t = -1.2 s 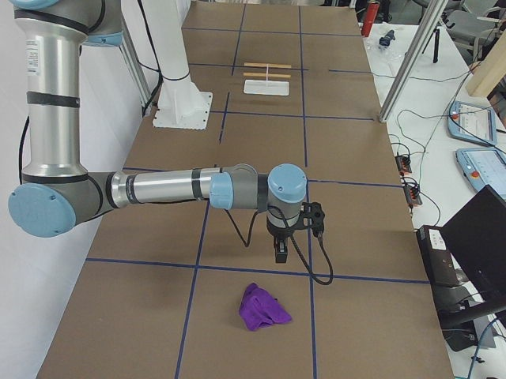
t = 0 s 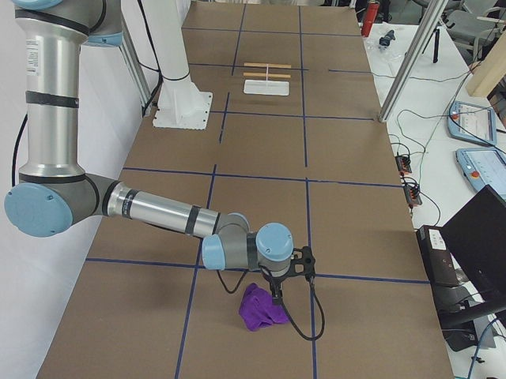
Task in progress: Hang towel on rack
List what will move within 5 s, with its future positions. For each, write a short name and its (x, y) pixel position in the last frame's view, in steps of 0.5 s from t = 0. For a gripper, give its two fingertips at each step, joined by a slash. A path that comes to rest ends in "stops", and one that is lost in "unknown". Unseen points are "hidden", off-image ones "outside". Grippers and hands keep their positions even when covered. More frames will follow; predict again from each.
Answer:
purple towel: (263, 308) (262, 308) (261, 308) (261, 309) (300, 257) (332, 193) (326, 148) (308, 109) (292, 78) (284, 72) (281, 70)
robot's left gripper: outside outside outside outside outside outside (311, 1)/(307, 7) (318, 12)/(313, 15) (315, 34)/(313, 29) (304, 50)/(304, 41) (300, 59)/(299, 50)
robot's right gripper: (274, 266)/(277, 294) (259, 288)/(264, 315) (251, 297)/(255, 320) (259, 300)/(260, 305) (296, 255)/(298, 259) (334, 176)/(336, 179) (329, 120)/(330, 122) (304, 88)/(305, 90) (287, 75)/(288, 77) (279, 69)/(281, 71) (278, 68)/(279, 69)

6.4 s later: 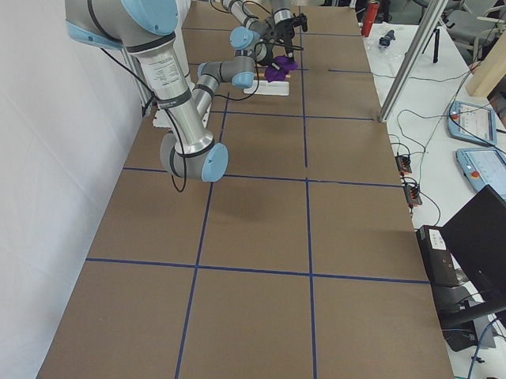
purple towel: (280, 69) (282, 74) (285, 80) (288, 85) (288, 85) (288, 85) (280, 78) (275, 75) (271, 72) stops
robot's left gripper: (293, 67)/(292, 64) (292, 66)/(292, 66) (292, 66)/(292, 65) (293, 67)/(293, 67) (293, 67)/(293, 67) (299, 60)/(299, 60) (288, 52)/(288, 52) (274, 50)/(275, 50) (274, 49)/(274, 49) (277, 46)/(277, 46) (276, 45)/(276, 45)
robot's right gripper: (277, 67)/(279, 68) (277, 67)/(279, 68) (274, 64)/(279, 68) (268, 59)/(281, 70) (270, 62)/(283, 72) (273, 95)/(285, 106) (285, 128)/(294, 141) (297, 157)/(307, 174) (299, 166)/(308, 185) stops

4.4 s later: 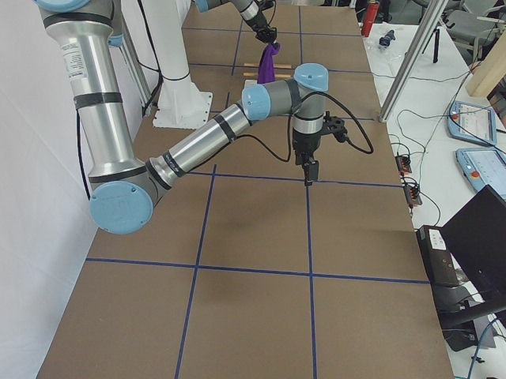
purple towel: (267, 69) (267, 71) (267, 73) (267, 77) stops
robot's left gripper: (276, 47)/(277, 47) (276, 44)/(276, 44) (276, 49)/(277, 49) (270, 46)/(279, 48) (272, 35)/(282, 41) (283, 19)/(288, 29) (293, 2)/(294, 12) outside outside outside outside
robot's right gripper: (299, 165)/(308, 184) (300, 164)/(309, 183) (300, 163)/(309, 182) (300, 163)/(309, 182) (299, 167)/(308, 185) (295, 174)/(303, 193) (292, 189)/(298, 212) (288, 232)/(293, 261) (277, 247)/(280, 277) stops

